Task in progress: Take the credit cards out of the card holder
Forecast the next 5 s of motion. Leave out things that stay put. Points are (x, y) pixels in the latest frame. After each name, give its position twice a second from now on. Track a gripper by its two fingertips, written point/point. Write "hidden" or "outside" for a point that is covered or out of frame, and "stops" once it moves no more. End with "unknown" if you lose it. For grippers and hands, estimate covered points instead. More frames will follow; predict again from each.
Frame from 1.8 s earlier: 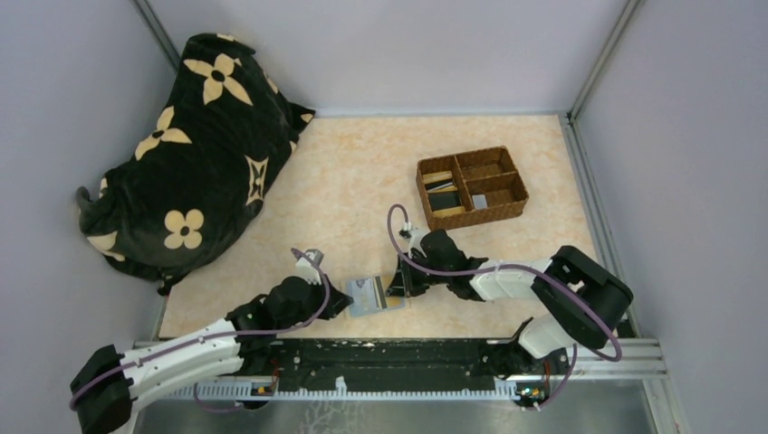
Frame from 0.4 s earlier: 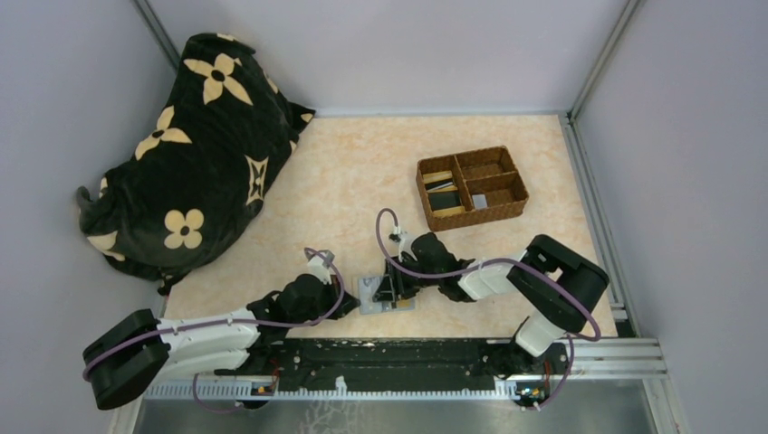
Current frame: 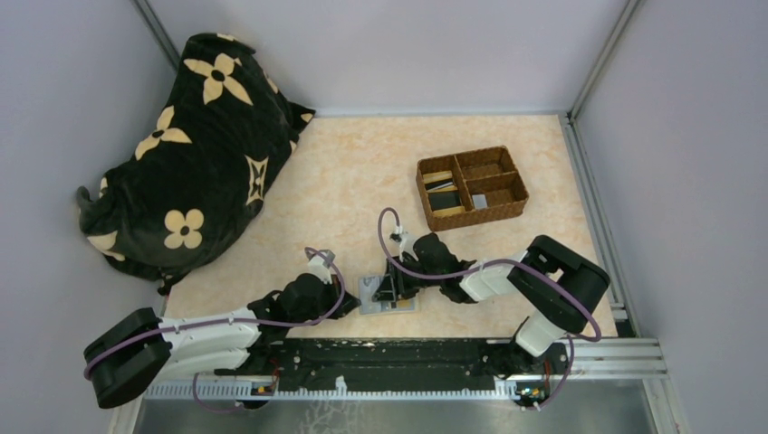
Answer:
silver credit card: (373, 293) (370, 284) (366, 283) (380, 278) (395, 263) (411, 242) (475, 183) hidden hidden hidden hidden
gold credit card with black stripe: (402, 293) hidden hidden hidden hidden (391, 277) stops
robot's right gripper: (373, 298)/(377, 297) (366, 294)/(371, 292) (362, 297)/(367, 295) (377, 285)/(381, 284) (390, 280)/(390, 280) (408, 254)/(408, 254) (470, 183)/(470, 183) (480, 184)/(480, 184) (477, 191)/(477, 191) stops

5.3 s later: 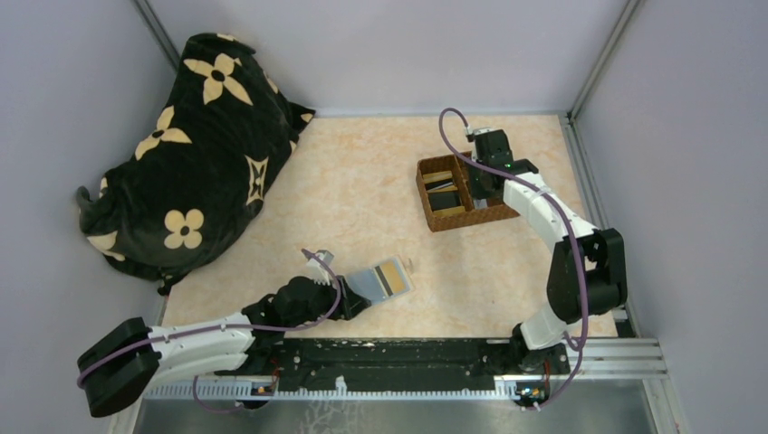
robot's left gripper: (354, 298)/(369, 301) (353, 298)/(369, 301) (353, 298)/(368, 301) (352, 299)/(367, 301) (358, 303)/(358, 303) (360, 288)/(377, 292) (369, 287)/(375, 288) (371, 283)/(380, 284) (372, 290)/(386, 291) (371, 286)/(387, 288) (374, 283)/(390, 286)
robot's right gripper: (477, 193)/(477, 193) (476, 197)/(476, 197) (474, 203)/(474, 203) (472, 200)/(474, 200) (446, 196)/(446, 196) (413, 267)/(413, 267) (404, 275)/(404, 274) (397, 281)/(407, 274) (395, 272)/(405, 266) stops

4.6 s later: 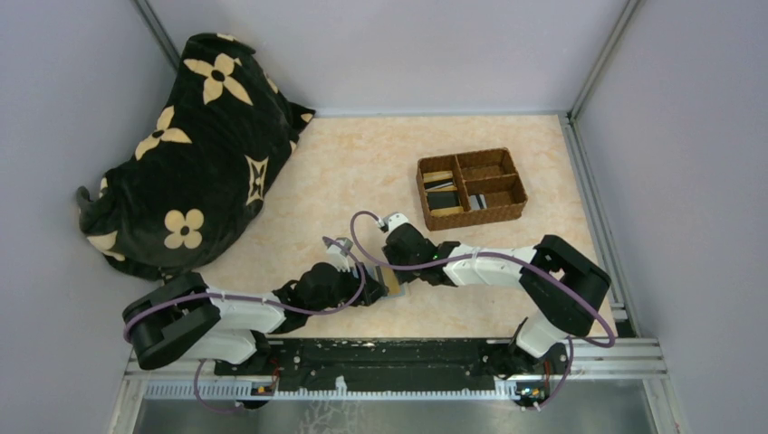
gold credit card with black stripe: (388, 281) (386, 281) (385, 283) (384, 283) (379, 284) (379, 286) (376, 289) (369, 281) (362, 273) (362, 272) (367, 276)
robot's left gripper: (372, 285)/(387, 287) (375, 283)/(390, 285) (372, 286)/(386, 287) (372, 283)/(384, 284) (371, 281)/(383, 280) (384, 286)/(390, 284) (376, 287)/(383, 285) (370, 277)/(375, 275) (366, 269)/(370, 267) (363, 266)/(367, 264) (364, 266)/(364, 266)
robot's right gripper: (395, 272)/(402, 268) (392, 272)/(399, 268) (389, 275)/(395, 272) (388, 275)/(394, 272) (389, 283)/(394, 280) (389, 283)/(394, 280) (388, 285)/(392, 283) (388, 285)/(392, 282) (388, 285)/(392, 282) (394, 283)/(397, 282) (400, 280)/(404, 279)

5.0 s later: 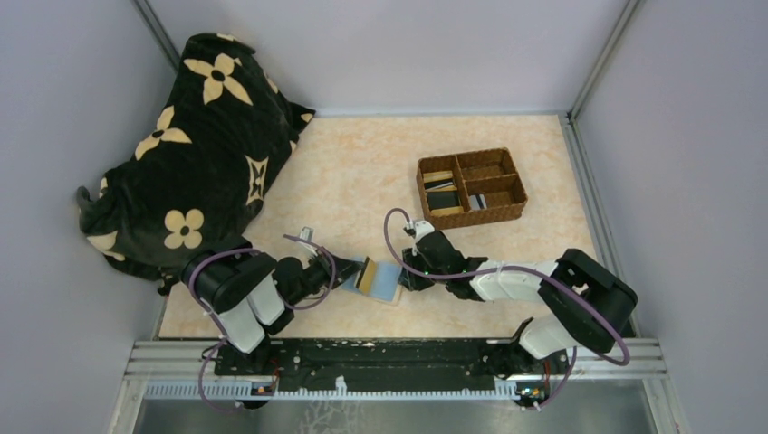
light blue card holder: (373, 279) (382, 280) (392, 282) stops
gold credit card with black stripe: (367, 276) (371, 277) (375, 279) (393, 263) (400, 249) (400, 248) (403, 246) (409, 243) (434, 220) (460, 197) (480, 181)
robot's left gripper: (364, 266)/(364, 266) (364, 262)/(364, 262) (369, 266)/(369, 266) (388, 250)/(388, 250) (395, 237)/(395, 237) (394, 235)/(394, 235) (393, 236)/(393, 236) (393, 242)/(393, 242) (391, 249)/(392, 248) (379, 278)/(381, 276) (377, 282)/(380, 280)
robot's right gripper: (400, 280)/(404, 279) (407, 280)/(411, 279) (425, 278)/(428, 277) (407, 267)/(417, 258) (405, 265)/(414, 258) (403, 257)/(411, 251) (405, 254)/(405, 254) (417, 241)/(417, 241) (421, 237)/(421, 237) (451, 184)/(451, 184) (481, 179)/(481, 179)

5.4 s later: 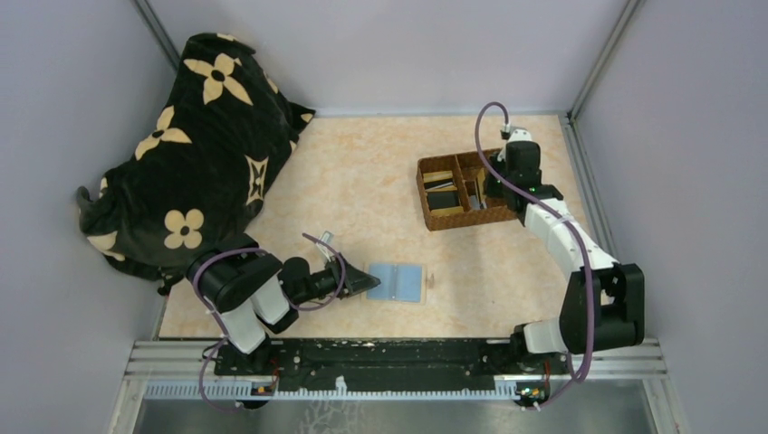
robot's right gripper: (485, 183)/(485, 183) (479, 187)/(479, 187) (475, 192)/(475, 192) (466, 196)/(466, 196) (463, 194)/(467, 194) (468, 192)/(468, 192) (466, 205)/(466, 205) (428, 222)/(441, 219) (408, 292)/(421, 287) stops

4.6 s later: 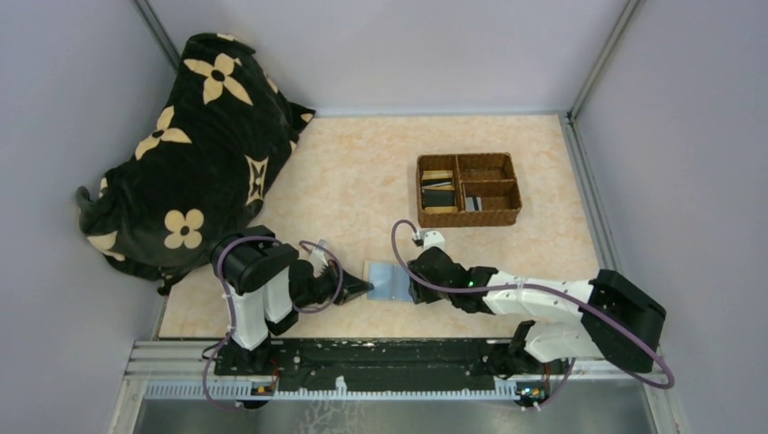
robot's left gripper: (371, 288)/(371, 288) (371, 289)/(371, 289) (372, 289)/(372, 289) (372, 289)/(372, 289) (372, 289)/(376, 285) (376, 285)/(381, 282) (394, 252)/(400, 252) (364, 279)/(373, 279) (363, 281)/(372, 281) (380, 289)/(388, 290) (365, 274)/(386, 278)
robot's right gripper: (410, 290)/(421, 287) (410, 292)/(421, 289) (399, 292)/(410, 288) (391, 292)/(401, 288) (396, 283)/(397, 283) (404, 283)/(407, 283) (415, 284)/(418, 283) (411, 287)/(415, 286) (410, 287)/(413, 287) (405, 286)/(408, 286) (410, 285)/(417, 283)

